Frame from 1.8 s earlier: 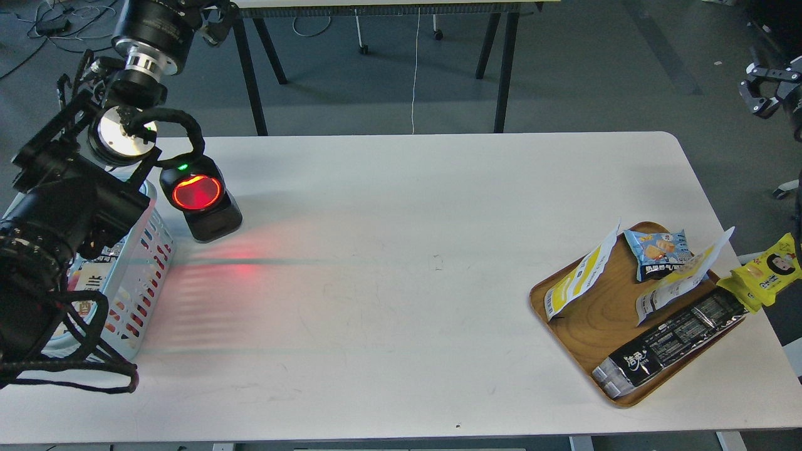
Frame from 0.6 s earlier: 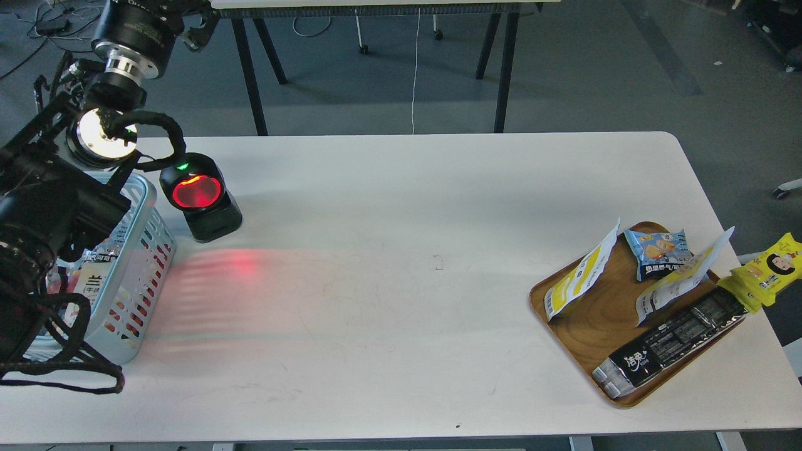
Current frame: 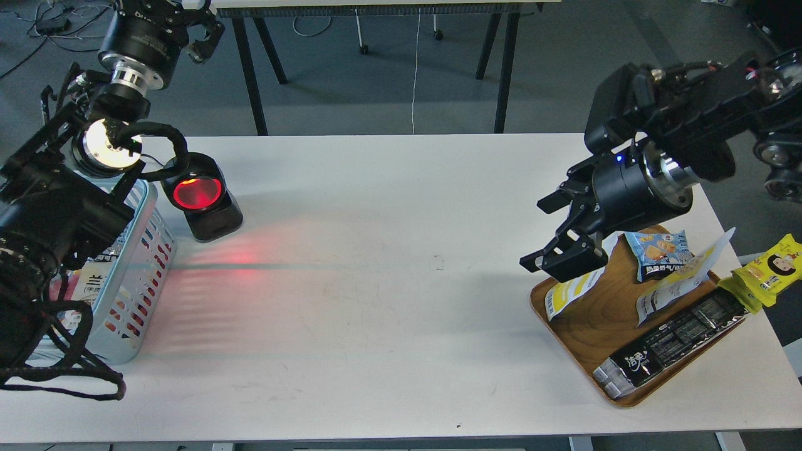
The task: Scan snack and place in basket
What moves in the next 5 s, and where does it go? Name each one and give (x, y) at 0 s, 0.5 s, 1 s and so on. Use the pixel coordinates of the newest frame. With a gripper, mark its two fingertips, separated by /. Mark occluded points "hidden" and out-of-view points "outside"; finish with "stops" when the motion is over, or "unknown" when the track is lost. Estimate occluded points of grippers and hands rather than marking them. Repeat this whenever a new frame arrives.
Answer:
yellow and white snack pouch: (583, 273) (582, 276) (581, 280) (561, 261) (511, 222) (442, 213) (370, 246) (362, 273) stops
robot's left gripper: outside outside/(212, 1) outside/(217, 6) outside/(212, 6) outside/(210, 5) outside/(211, 4) outside outside outside outside (423, 90)/(384, 85)
robot's right gripper: (528, 266)/(544, 213) (600, 308)/(604, 253) (601, 281)/(606, 247) (588, 257)/(588, 257) (555, 211)/(555, 211) (448, 188)/(448, 188) (371, 232)/(371, 232) (366, 265)/(366, 246) (352, 152)/(383, 114) outside outside/(675, 14)

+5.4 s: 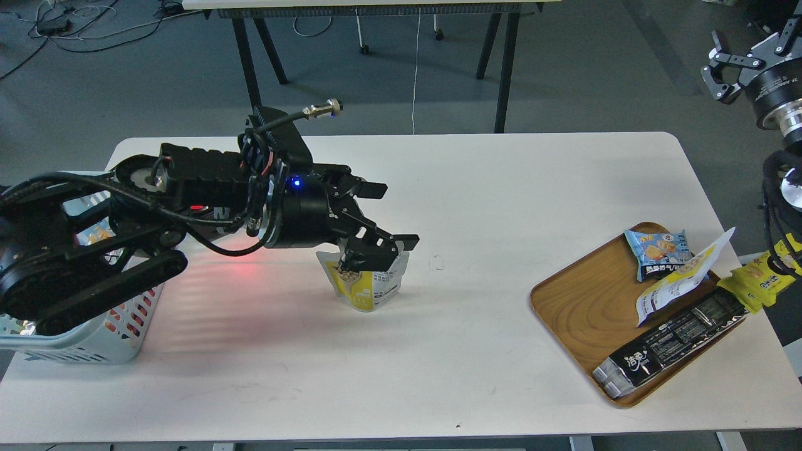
yellow and white snack pouch: (363, 276) (351, 272) (333, 267) (315, 262) (267, 213) (253, 213) (242, 209) (245, 210) stops
robot's left gripper: (408, 234)/(378, 192) (382, 279)/(374, 259) (370, 262)/(370, 262) (319, 245)/(319, 245) (261, 191)/(261, 191) (245, 192)/(245, 192) (237, 189)/(237, 189) (245, 192)/(245, 192) (238, 193)/(238, 193) (253, 197)/(253, 197) (247, 189)/(247, 189)
robot's right gripper: outside/(718, 33) outside/(703, 35) outside/(709, 29) outside/(718, 18) outside/(721, 5) outside outside outside outside outside outside

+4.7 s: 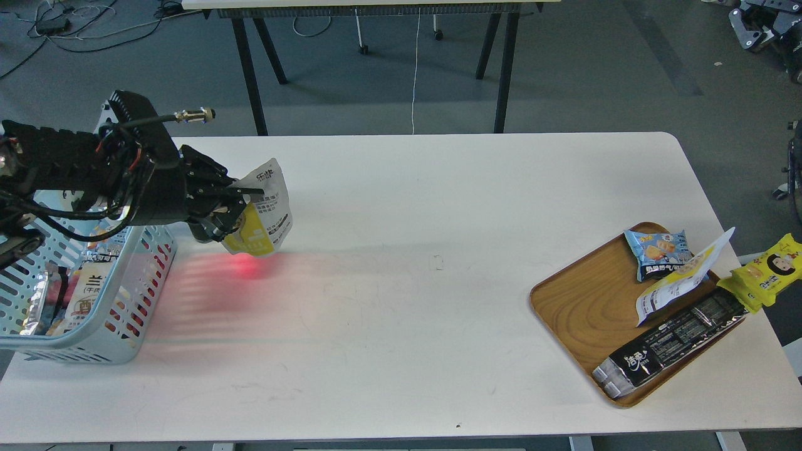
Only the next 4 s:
yellow and white snack pouch: (257, 210) (244, 205) (247, 214) (232, 187) (159, 97) (49, 166) (94, 212) stops
robot's left gripper: (253, 191)/(253, 191) (241, 187)/(241, 187) (242, 195)/(242, 195) (230, 184)/(230, 184) (139, 75)/(139, 75) (36, 144)/(35, 143) (84, 183)/(38, 158) outside outside

